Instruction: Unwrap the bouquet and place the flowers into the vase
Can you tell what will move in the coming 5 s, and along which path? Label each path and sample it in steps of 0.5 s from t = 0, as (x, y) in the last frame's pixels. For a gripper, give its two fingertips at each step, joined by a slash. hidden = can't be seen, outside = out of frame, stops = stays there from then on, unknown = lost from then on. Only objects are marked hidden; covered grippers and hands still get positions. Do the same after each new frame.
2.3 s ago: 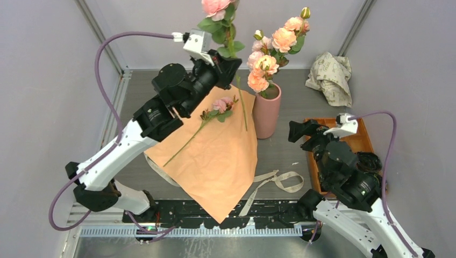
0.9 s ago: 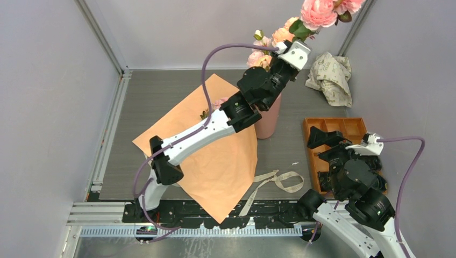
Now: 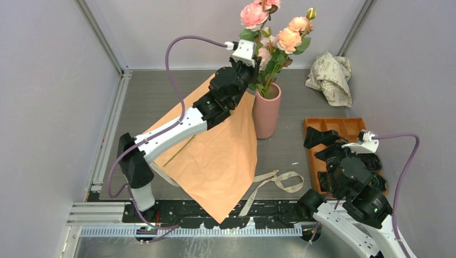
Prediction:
pink rose stem with large blooms: (259, 39) (264, 47) (270, 71) (268, 84) stops
pink rose stem with bud: (204, 126) (204, 126) (204, 126) (204, 126) (204, 126) (205, 126) (205, 126) (205, 126) (207, 124) (205, 109) (195, 69)
robot's left gripper: (260, 56)/(261, 57) (264, 69)/(268, 70) (256, 80)/(273, 86) (226, 88)/(244, 94) (218, 118)/(236, 125) (208, 116)/(225, 119) (204, 118)/(221, 120) (204, 120)/(217, 122) (209, 122)/(210, 122) (205, 102)/(206, 102) (190, 68)/(191, 68)
robot's right gripper: (308, 127)/(327, 136) (305, 127)/(324, 136) (301, 126)/(320, 134) (295, 123)/(314, 131) (284, 122)/(302, 128) stops

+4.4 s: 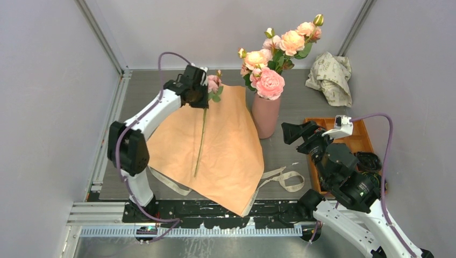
pink rose stem with bud: (207, 115) (191, 70) (223, 63) (295, 59) (303, 36) (296, 33) (289, 31) (284, 29) (283, 32) (285, 40) (285, 47)
robot's left gripper: (206, 107)/(207, 107) (191, 73)/(192, 72) (222, 61)/(223, 61) (292, 67)/(293, 68) (304, 37)/(305, 39) (291, 27)/(293, 29) (286, 23)/(288, 24) (282, 15)/(284, 16) (279, 35)/(281, 36) (281, 54)/(282, 54) (271, 63)/(283, 68)
robot's right gripper: (282, 123)/(300, 130) (283, 124)/(300, 131) (285, 124)/(302, 131) (296, 126)/(313, 134) (306, 128)/(323, 137) (303, 127)/(321, 136) (303, 126)/(320, 136) (300, 125)/(317, 134) stops

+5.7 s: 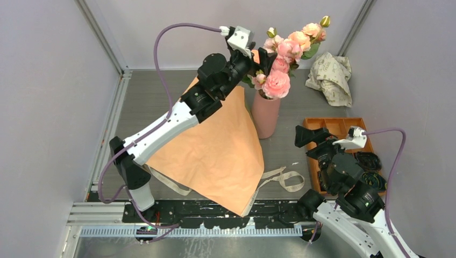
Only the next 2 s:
robot's left gripper: (256, 43)/(276, 52) (206, 22)/(231, 30) (168, 71)/(190, 74) (132, 118)/(151, 114) (128, 124)/(147, 119)
robot's right gripper: (297, 126)/(314, 135) (294, 124)/(312, 133) (297, 123)/(315, 133) (307, 123)/(323, 134) (318, 125)/(334, 138)

